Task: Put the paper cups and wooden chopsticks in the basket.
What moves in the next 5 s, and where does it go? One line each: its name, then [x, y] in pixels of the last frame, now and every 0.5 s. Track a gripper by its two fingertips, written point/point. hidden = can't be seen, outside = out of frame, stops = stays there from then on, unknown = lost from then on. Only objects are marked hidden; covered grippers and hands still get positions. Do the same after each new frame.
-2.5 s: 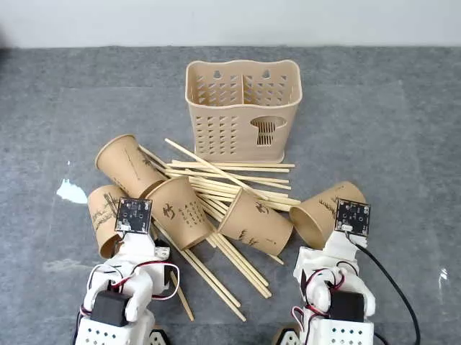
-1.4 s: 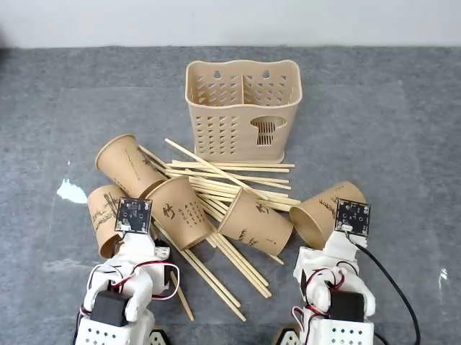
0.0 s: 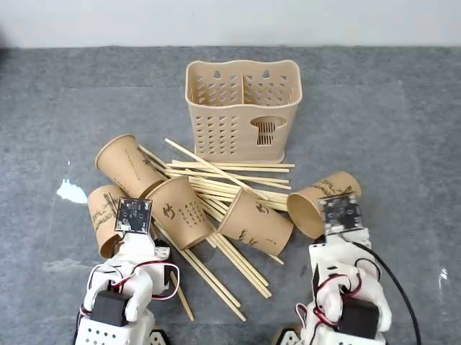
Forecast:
brown paper cup: [323, 204] [337, 208] [333, 207] [328, 202] [341, 172] [354, 142] [333, 115] [277, 93] [262, 85] [259, 83] [258, 82]
right gripper: [331, 229]/[339, 229] [323, 213]/[331, 211] [323, 216]/[344, 198] [328, 208]/[333, 204] [349, 186]/[357, 181] [370, 164]/[380, 159] [362, 119]/[373, 115] [308, 75]/[317, 73] [291, 71]/[300, 69] [287, 71]/[295, 69] [286, 73]/[295, 72]

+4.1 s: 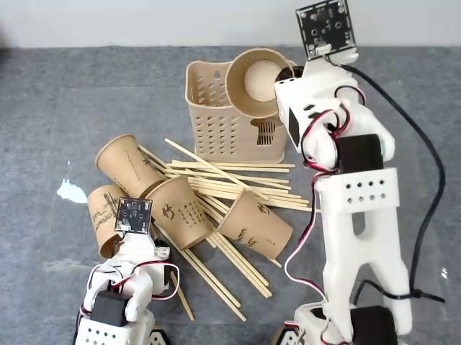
brown paper cup: [259, 83] [258, 83] [258, 82] [262, 80] [274, 78] [277, 77] [271, 84] [269, 93] stops
brown paper cup: [255, 224] [255, 224] [255, 224] [255, 224] [255, 224] [255, 224] [255, 224] [255, 224] [255, 224] [255, 224] [252, 236]
right gripper: [287, 70]/[296, 68] [287, 72]/[295, 70] [286, 74]/[294, 72] [290, 76]/[298, 75] [300, 78]/[308, 78] [301, 80]/[309, 80] [287, 91]/[304, 88] [266, 130]/[288, 121] [242, 179]/[261, 168] [233, 202]/[251, 191] [239, 208]/[251, 202]

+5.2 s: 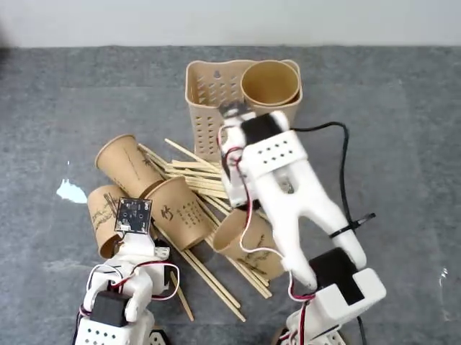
brown paper cup: [251, 244] [253, 243] [255, 244] [253, 251] [244, 230] [235, 178] [238, 79] [256, 58] [264, 66] [269, 87] [269, 87]
right gripper: [244, 208]/[253, 205] [247, 199]/[262, 193] [238, 209]/[256, 200] [236, 220]/[248, 213] [242, 203]/[250, 199] [246, 161]/[254, 157] [257, 63]/[266, 59] [274, 47]/[282, 45] [290, 61]/[298, 60] [292, 74]/[312, 71] [248, 129]/[269, 121]

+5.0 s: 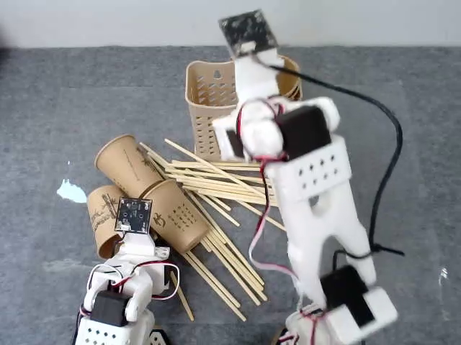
brown paper cup: [174, 216] [174, 216] [174, 216] [174, 216] [174, 218] [185, 233] [196, 247] [197, 251] [197, 253] [197, 255] [193, 247]
wooden chopstick: [166, 262] [166, 262] [166, 262] [166, 262] [166, 262] [167, 262] [167, 262] [154, 271] [151, 273] stops
wooden chopstick: [200, 272] [200, 272] [200, 272] [200, 272] [200, 272] [198, 273] [196, 275] [178, 289] [174, 293] stops
wooden chopstick: [194, 259] [194, 259] [194, 259] [194, 259] [194, 259] [193, 261] [191, 263] [186, 267] [181, 272] [177, 278] [173, 281]
left gripper: [140, 246]/[147, 247] [140, 246]/[147, 247] [109, 249]/[117, 247] [97, 255]/[104, 252] stops
right gripper: [248, 129]/[269, 121] [241, 187]/[261, 175] [228, 187]/[248, 174] [186, 178]/[205, 164] [162, 199]/[180, 185] [169, 208]/[186, 196] [176, 217]/[193, 206] [180, 219]/[194, 210] [178, 221]/[190, 213] [174, 224]/[185, 216] [179, 212]/[188, 206]

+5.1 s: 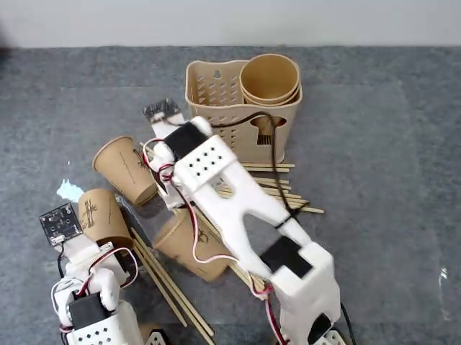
brown paper cup: [192, 245] [170, 247] [173, 245] [173, 245] hidden hidden hidden hidden hidden [226, 69] [247, 59]
right gripper: [181, 208]/[189, 203] [194, 169]/[210, 158] [161, 209]/[177, 196] [149, 243]/[172, 222] [152, 256]/[180, 228] [152, 256]/[182, 229] [153, 258]/[183, 232] [168, 227]/[199, 202] [191, 173]/[226, 150] [214, 119]/[253, 98] [233, 90]/[272, 75]

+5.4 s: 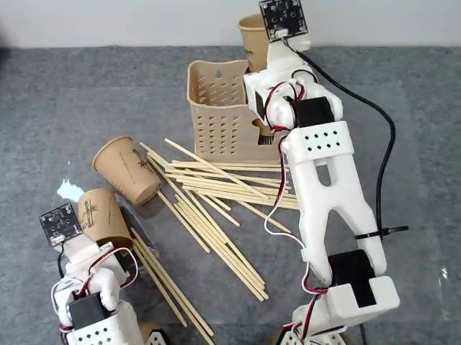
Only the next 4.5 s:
brown paper cup: [267, 49] [267, 50] [267, 52] [267, 53] [270, 65] [273, 78] [274, 83] stops
right gripper: [249, 72]/[287, 63] [255, 76]/[291, 68] [262, 80]/[295, 73] [269, 84]/[300, 78] [266, 89]/[300, 81] [262, 94]/[301, 85] [259, 96]/[300, 86] [207, 130]/[239, 111] [160, 164]/[186, 143] [132, 183]/[153, 163]

